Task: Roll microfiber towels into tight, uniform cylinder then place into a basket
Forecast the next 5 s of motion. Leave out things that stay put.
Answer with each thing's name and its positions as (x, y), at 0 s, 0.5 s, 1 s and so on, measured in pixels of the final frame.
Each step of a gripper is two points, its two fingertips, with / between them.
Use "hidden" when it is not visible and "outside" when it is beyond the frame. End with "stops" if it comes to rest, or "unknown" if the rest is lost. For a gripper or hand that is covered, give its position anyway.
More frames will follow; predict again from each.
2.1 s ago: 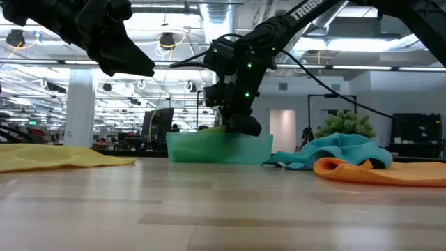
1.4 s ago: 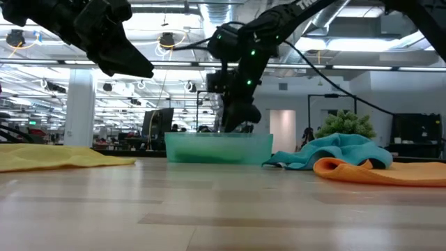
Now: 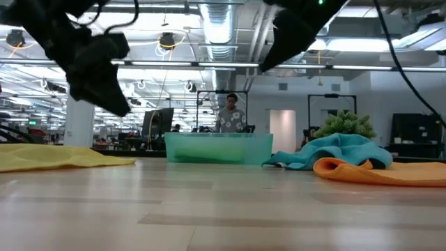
yellow microfiber towel: (45, 158) (49, 158) (76, 162) (101, 168) (103, 169) (106, 170) (118, 178) (124, 181) stops
robot's left gripper: (124, 116)/(129, 113) (113, 151)/(123, 153) (167, 167)/(175, 161) (214, 158)/(215, 143) (169, 128)/(176, 130) (170, 161)/(179, 166) (210, 171)/(216, 168) (176, 130)/(179, 133) (37, 117)/(7, 120) outside outside
robot's right gripper: (258, 70)/(260, 68) (259, 59)/(262, 56) (258, 65)/(261, 62) (258, 65)/(262, 63) (259, 66)/(263, 63) (258, 65)/(262, 62) (258, 65)/(262, 63) (266, 57)/(269, 56) (264, 18)/(262, 26) (234, 44)/(229, 51) (196, 76)/(194, 78)

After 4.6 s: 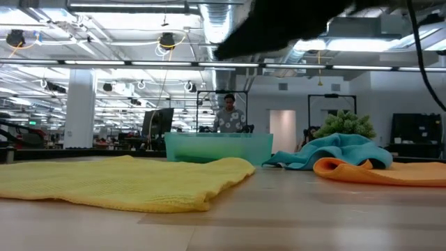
yellow microfiber towel: (124, 181) (126, 181) (127, 181) (130, 180) (136, 179) (137, 179) (137, 178) (136, 176) (136, 174) (137, 152) (139, 129)
robot's right gripper: (221, 54)/(216, 58) (197, 79)/(195, 82) (200, 111)/(192, 117) (206, 115)/(198, 122) (255, 164)/(235, 164) (296, 185)/(265, 182) (298, 198)/(271, 190) (281, 198)/(270, 191) (273, 191)/(272, 190) (295, 169)/(294, 168) (300, 65)/(299, 65)

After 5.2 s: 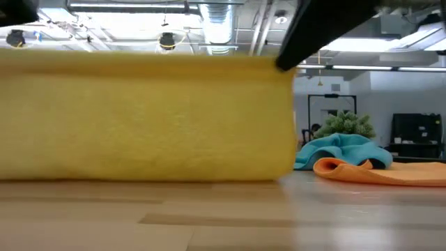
yellow microfiber towel: (139, 120) (130, 142) (126, 151) (128, 155) (132, 159) (136, 164) (137, 166) (135, 165) (128, 164) stops
robot's left gripper: outside (50, 93)/(50, 93) (73, 98)/(73, 98) (80, 97)/(78, 98) (84, 93)/(80, 98) (97, 86)/(93, 88) (98, 142)/(96, 147) (89, 162)/(85, 170) (100, 133)/(99, 141) (97, 144)/(87, 151) (27, 139)/(7, 150)
robot's right gripper: (276, 73)/(276, 73) (239, 111)/(239, 110) (238, 140)/(238, 140) (239, 142)/(239, 142) (238, 146)/(239, 144) (239, 148)/(244, 141) (268, 135)/(269, 127) (257, 136)/(257, 128) (255, 136)/(256, 129) (240, 131)/(240, 124) (184, 98)/(188, 95)

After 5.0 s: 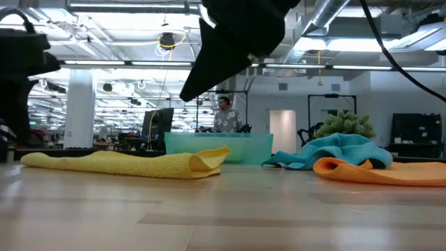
yellow microfiber towel: (128, 164) (128, 164) (129, 164) (129, 164) (131, 165) (134, 165) (138, 164) (140, 149) (134, 86) (136, 56) (152, 65)
robot's left gripper: (27, 139)/(7, 150) (34, 134)/(17, 145) (42, 134)/(26, 145) (47, 151)/(27, 167) (56, 153)/(37, 170) (64, 154)/(46, 171) (65, 166)/(60, 170) (36, 164)/(36, 164) outside outside (35, 2)/(35, 2)
robot's right gripper: (184, 98)/(188, 95) (174, 119)/(177, 114) (168, 126)/(173, 121) (166, 158)/(173, 149) (170, 175)/(179, 166) (173, 175)/(179, 168) (174, 175)/(178, 171) (194, 146)/(194, 146) outside outside outside

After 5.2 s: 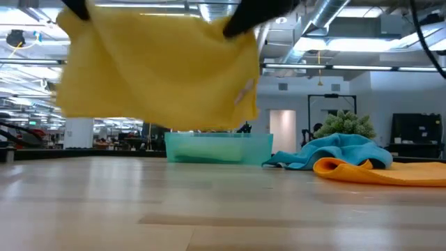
yellow microfiber towel: (159, 68) (158, 124) (159, 146) (162, 175) (166, 183) (167, 187) (171, 184) (180, 178) (189, 172) stops
robot's left gripper: (89, 20)/(89, 20) (21, 127)/(21, 127) (8, 133)/(2, 133) outside (85, 121)/(65, 123) (95, 129)/(82, 129) (61, 162)/(60, 162) (107, 171)/(107, 171) (144, 161)/(144, 161) (186, 114)/(186, 114) (197, 153)/(197, 153)
robot's right gripper: (225, 40)/(225, 40) (247, 89)/(246, 89) (258, 83)/(254, 86) (281, 71)/(260, 90) (244, 100)/(240, 107) (242, 126)/(241, 129) (244, 129)/(244, 130) (241, 126)/(240, 127) (240, 125)/(240, 126) (241, 127)/(241, 128) (247, 133)/(246, 134)

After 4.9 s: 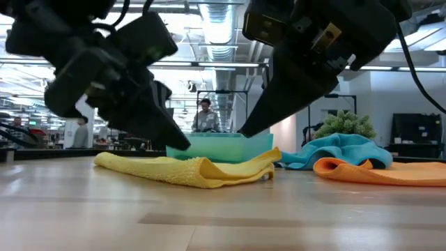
yellow microfiber towel: (191, 171) (191, 172) (109, 170) (77, 169) (77, 169) (77, 169) (77, 169) (77, 169) (76, 170) (75, 161) (70, 132)
robot's left gripper: (193, 144)/(193, 144) (180, 183)/(180, 183) (70, 180)/(70, 180) (58, 112)/(58, 112) outside (5, 75)/outside outside outside outside outside outside
robot's right gripper: (245, 131)/(245, 132) (248, 133)/(248, 133) (247, 132)/(247, 133) (247, 132)/(246, 132) (221, 74)/(214, 81) (160, 27)/(161, 35) (82, 100)/(94, 96) (89, 126)/(96, 124) (95, 187)/(97, 176) (101, 184)/(102, 181) (134, 113)/(134, 113)

